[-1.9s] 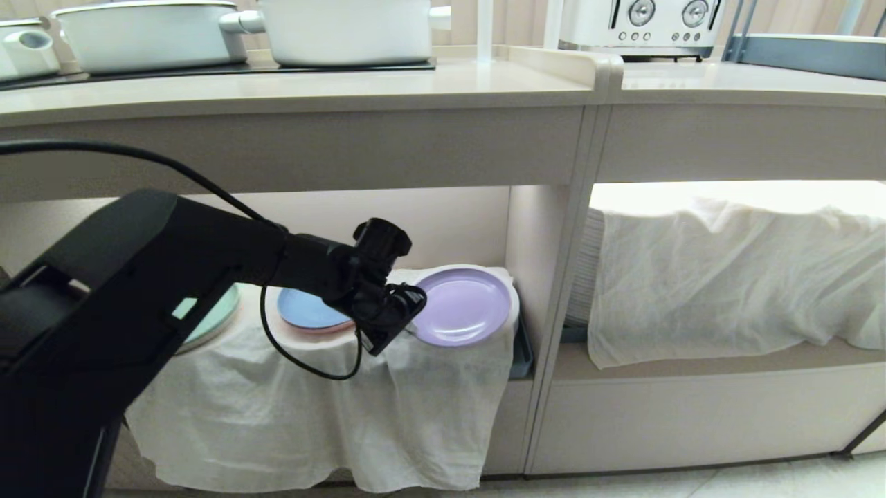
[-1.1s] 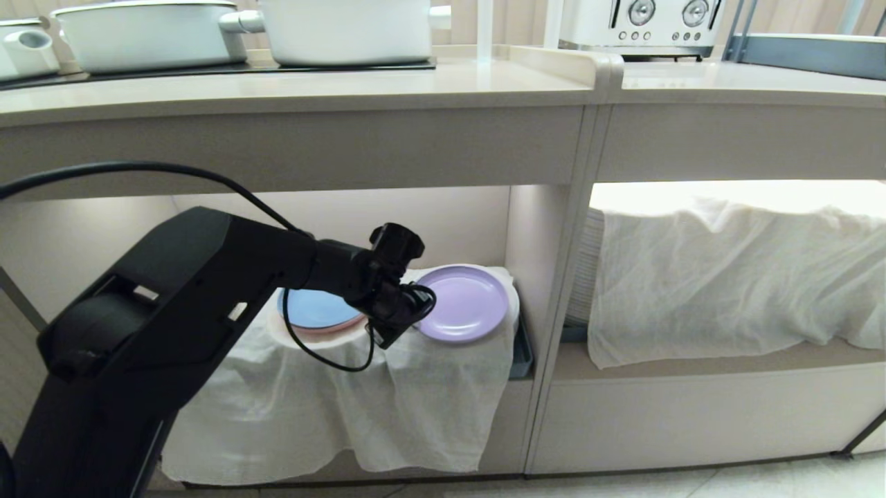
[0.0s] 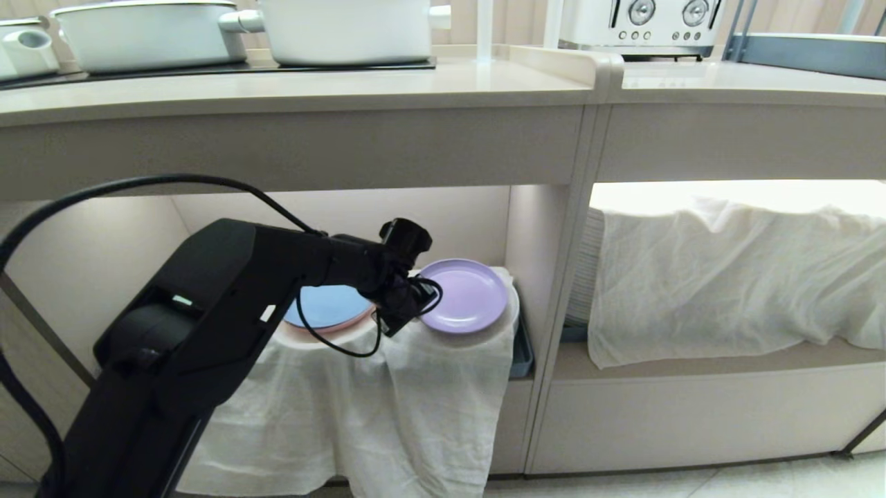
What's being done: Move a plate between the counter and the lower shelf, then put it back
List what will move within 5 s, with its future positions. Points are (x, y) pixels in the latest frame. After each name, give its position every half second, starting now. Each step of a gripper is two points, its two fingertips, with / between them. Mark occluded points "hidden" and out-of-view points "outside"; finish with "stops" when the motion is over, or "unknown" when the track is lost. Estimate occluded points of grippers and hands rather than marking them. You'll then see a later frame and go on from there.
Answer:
robot's left gripper: (416, 316)/(418, 314) (415, 320)/(417, 318) (413, 324)/(422, 316) (403, 330)/(429, 307) (399, 330)/(434, 299) (397, 338)/(434, 304) (390, 346)/(430, 308) (392, 341)/(425, 309) (395, 347)/(396, 346) (380, 390)/(381, 389) (361, 418)/(363, 417)

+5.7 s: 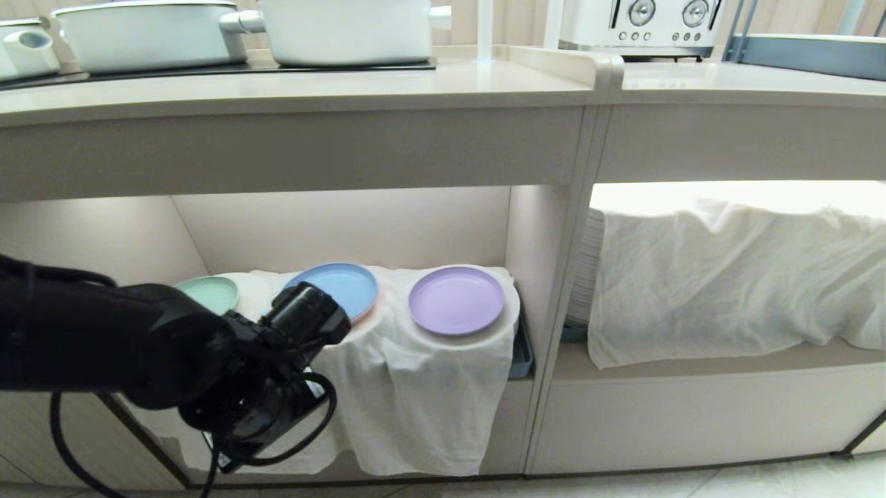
robot's left gripper: (287, 421)/(289, 419) (221, 409)/(224, 407) (195, 397)/(198, 396) (150, 426)/(153, 426) (108, 481)/(111, 481) outside outside outside stops

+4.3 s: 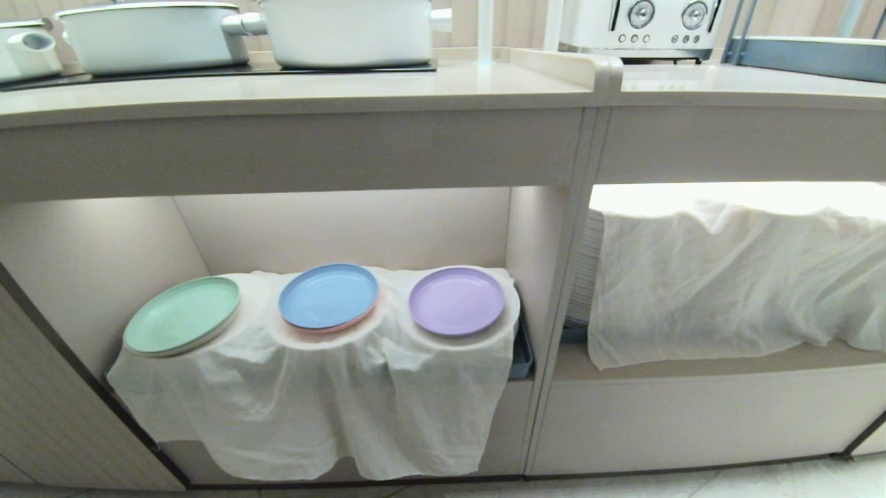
purple plate: (457, 300) (457, 300) (457, 300) (457, 300) (457, 300) (457, 300) (457, 300) (457, 300) (451, 301) (431, 302) (410, 304)

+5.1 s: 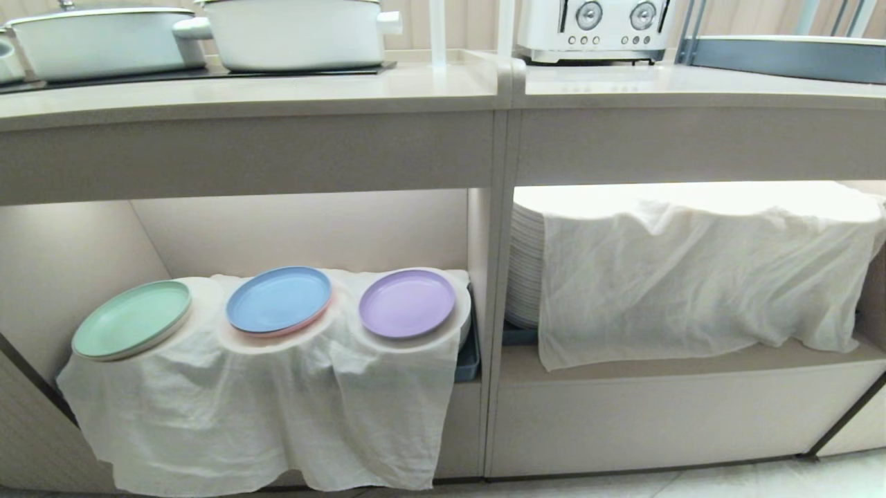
robot's left gripper: outside outside outside outside (58, 450)/(61, 452) (232, 363)/(234, 363) (303, 361)/(305, 361) (338, 358)/(340, 357) (352, 349)/(353, 348) (356, 339)/(380, 322) (355, 341)/(392, 314)

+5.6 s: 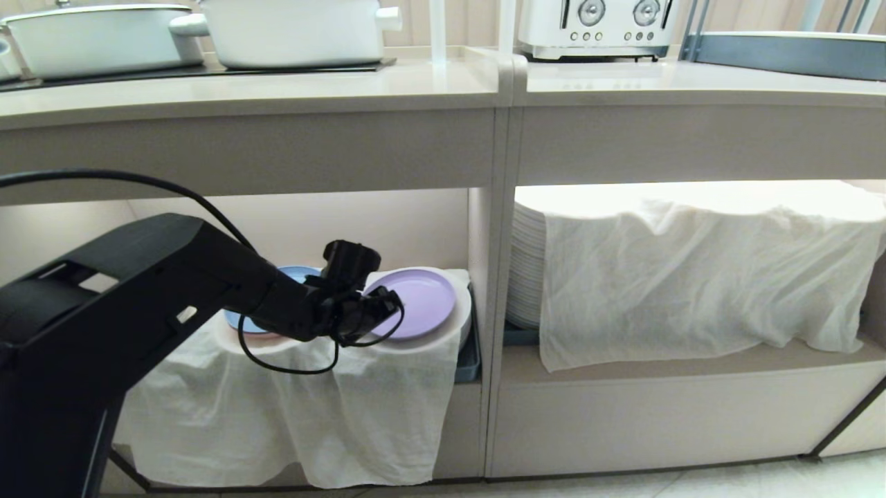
purple plate: (407, 304) (407, 304) (407, 304) (424, 292) (421, 292) (414, 295) stops
robot's left gripper: (362, 331)/(401, 302) (364, 333)/(404, 303) (365, 331)/(406, 301) (379, 317)/(394, 306) (386, 315)/(387, 314) (385, 321)/(386, 320) (380, 324)/(381, 323) (370, 339)/(371, 337) (377, 323)/(378, 321) (381, 320)/(382, 319) (373, 329)/(392, 310)

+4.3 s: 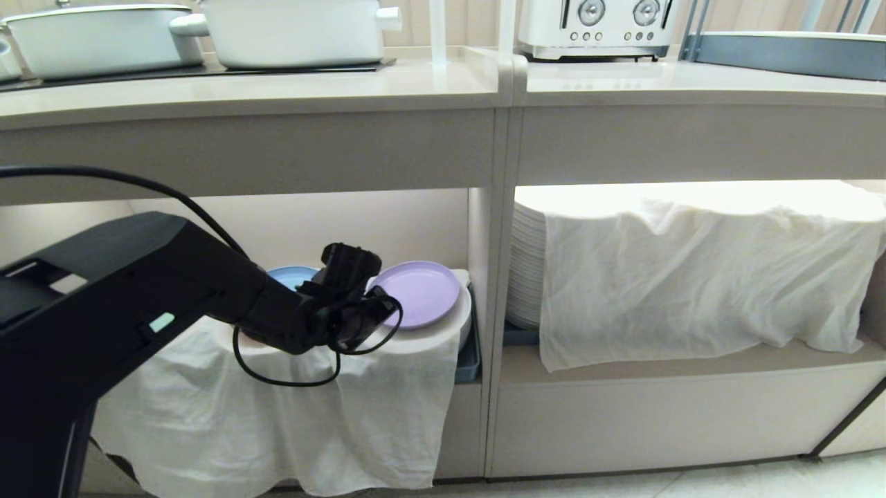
purple plate: (414, 295) (414, 295) (414, 295) (414, 295) (414, 295) (414, 295) (422, 292) (428, 291) (424, 297) (417, 307) (408, 322)
robot's left gripper: (380, 318)/(382, 317) (376, 327)/(388, 315) (372, 328)/(400, 300) (374, 326)/(407, 293) (373, 326)/(409, 295) (373, 328)/(410, 297) (380, 324)/(402, 305) (389, 314)/(390, 313) (384, 319)/(386, 317) (375, 329)/(377, 327) (365, 351)/(367, 349)

